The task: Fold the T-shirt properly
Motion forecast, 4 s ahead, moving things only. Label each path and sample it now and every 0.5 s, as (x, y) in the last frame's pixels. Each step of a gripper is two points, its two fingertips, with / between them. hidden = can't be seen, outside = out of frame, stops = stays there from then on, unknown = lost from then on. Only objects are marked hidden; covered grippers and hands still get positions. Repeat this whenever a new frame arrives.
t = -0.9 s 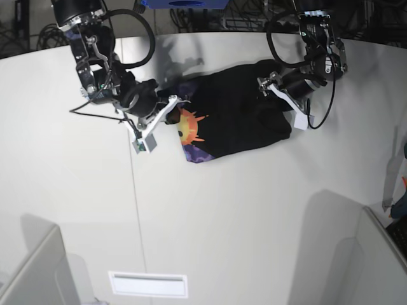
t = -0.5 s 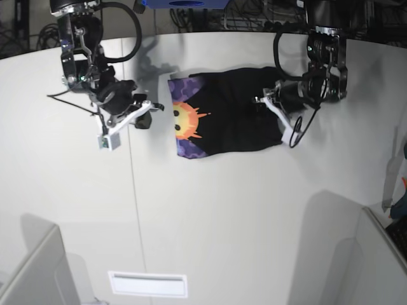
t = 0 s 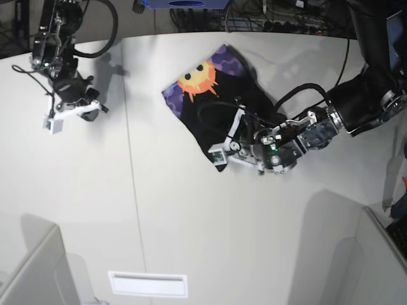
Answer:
black T-shirt with orange sun print: (219, 105) (212, 103) (212, 99) (212, 99) (214, 112) stops
robot's left gripper: (235, 133)/(233, 128) (203, 129)/(205, 124) (208, 128)/(209, 122) (208, 127)/(209, 122) (199, 154)/(204, 132) (228, 187)/(228, 187) (286, 121)/(286, 121) (343, 54)/(343, 54) outside
robot's right gripper: (89, 122)/(89, 122) (78, 104)/(78, 103) (82, 102)/(82, 102) (82, 102)/(82, 102) (81, 106)/(81, 106) (75, 110)/(75, 110) (61, 75)/(61, 75) (70, 3)/(70, 3) outside

